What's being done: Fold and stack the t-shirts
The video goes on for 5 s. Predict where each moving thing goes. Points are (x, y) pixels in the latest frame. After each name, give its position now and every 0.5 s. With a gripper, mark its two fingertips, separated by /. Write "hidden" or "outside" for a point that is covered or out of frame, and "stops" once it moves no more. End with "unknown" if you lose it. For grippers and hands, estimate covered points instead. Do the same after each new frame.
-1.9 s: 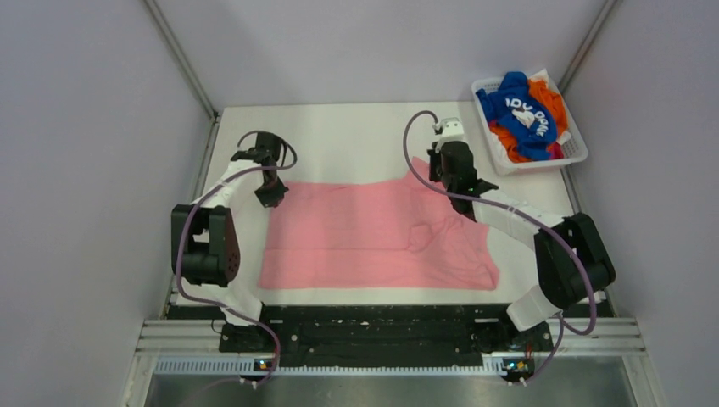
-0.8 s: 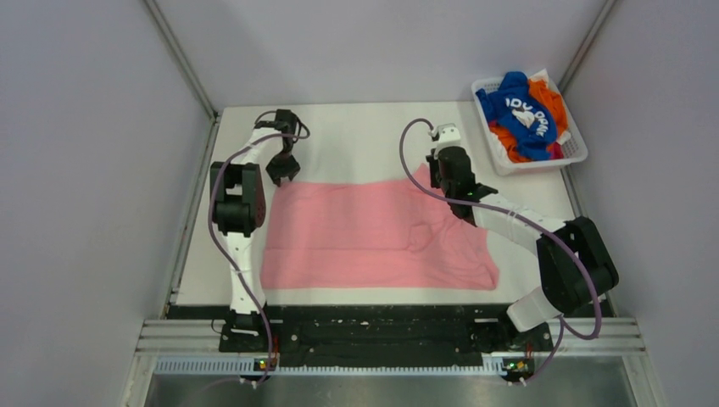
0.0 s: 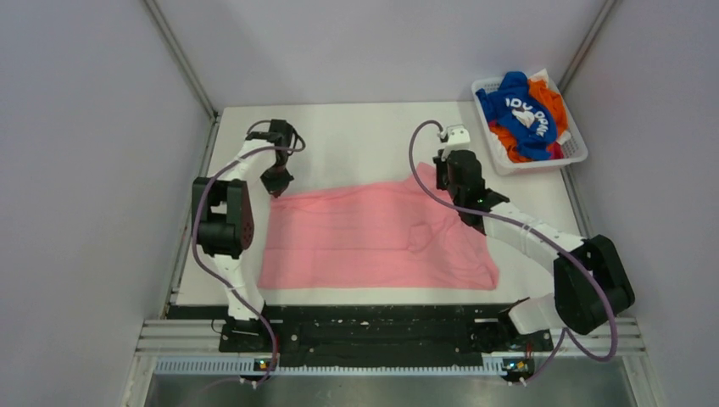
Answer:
pink t-shirt: (382, 236) (382, 245) (380, 247) (379, 248) (379, 248) (379, 248) (376, 248) (376, 248) (376, 222) (391, 196) (393, 192)
robot's left gripper: (276, 196)/(276, 196) (274, 212)/(274, 212) (274, 239)/(274, 239) (253, 249)/(274, 233) (290, 236)/(315, 219) (291, 250)/(316, 234) (284, 250)/(310, 234) (293, 247)/(319, 232) (313, 251)/(339, 237) (394, 249)/(421, 241) (370, 255)/(400, 254)
robot's right gripper: (441, 165)/(442, 165) (452, 192)/(452, 192) (462, 230)/(462, 230) (441, 259)/(474, 263) (427, 214)/(457, 223) (407, 226)/(434, 230) (394, 293)/(416, 282) (417, 239)/(445, 249) (406, 170)/(429, 182) (367, 125)/(385, 130) (373, 119)/(396, 120)

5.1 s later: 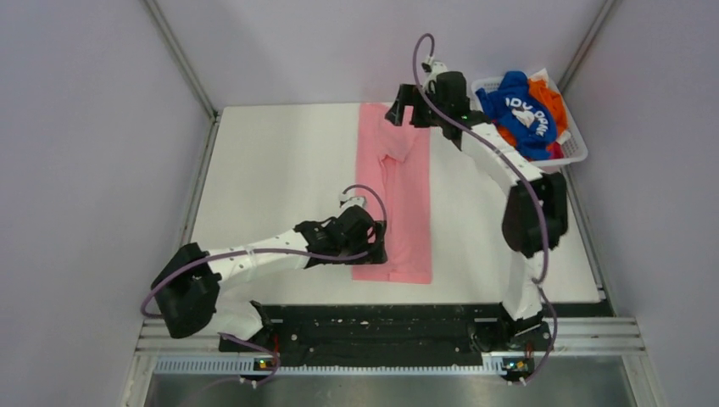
pink t-shirt: (393, 192) (393, 192) (393, 193) (394, 196) (391, 206) (391, 196) (391, 180) stops
robot's left gripper: (355, 259)/(386, 258) (345, 271)/(362, 270) (362, 274)/(362, 274) (363, 278)/(363, 278) (356, 293)/(356, 293) (364, 250)/(364, 250) (362, 198)/(362, 198) (356, 175)/(357, 175) (336, 174)/(362, 163) (327, 243)/(355, 233) (327, 241)/(354, 230)
robot's right gripper: (386, 118)/(412, 118) (405, 238)/(434, 237) (416, 275)/(436, 275) (426, 281)/(429, 281) (424, 295)/(424, 295) (420, 253)/(420, 253) (419, 199)/(420, 199) (419, 180)/(420, 181) (410, 165)/(434, 173) (370, 197)/(393, 196) (366, 161)/(389, 164)

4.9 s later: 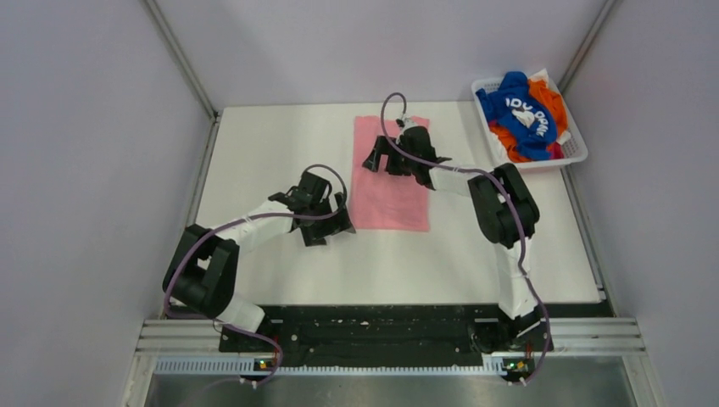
pink t-shirt: (390, 174) (390, 174) (390, 174) (390, 174) (384, 203) (382, 227) (383, 227) (382, 222) (384, 219) (387, 218) (389, 216)
robot's left gripper: (327, 242)/(354, 231) (344, 231)/(359, 225) (358, 225)/(358, 225) (356, 224)/(356, 224) (341, 249)/(341, 249) (330, 260)/(330, 260) (339, 215)/(339, 215) (349, 185)/(349, 185) (350, 172)/(364, 169) (343, 200)/(365, 196) (368, 196)/(368, 196)
robot's right gripper: (363, 165)/(386, 167) (408, 178)/(433, 184) (421, 210)/(445, 220) (415, 226)/(419, 228) (409, 247)/(410, 247) (406, 279)/(406, 279) (418, 238)/(419, 238) (426, 217)/(426, 217) (425, 196)/(434, 200) (433, 183)/(456, 193) (444, 186)/(468, 197)

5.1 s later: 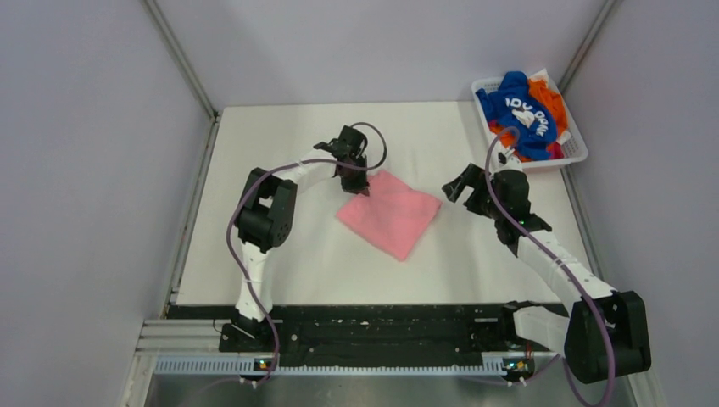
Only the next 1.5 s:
pink t-shirt: (390, 215) (320, 171) (281, 149) (265, 143)
robot's left gripper: (365, 194)/(365, 194) (279, 157)/(279, 157) (239, 142)/(239, 142) (210, 135)/(236, 129)
robot's right gripper: (445, 186)/(471, 197) (460, 182)/(487, 195) (470, 180)/(499, 194) (470, 179)/(498, 193)

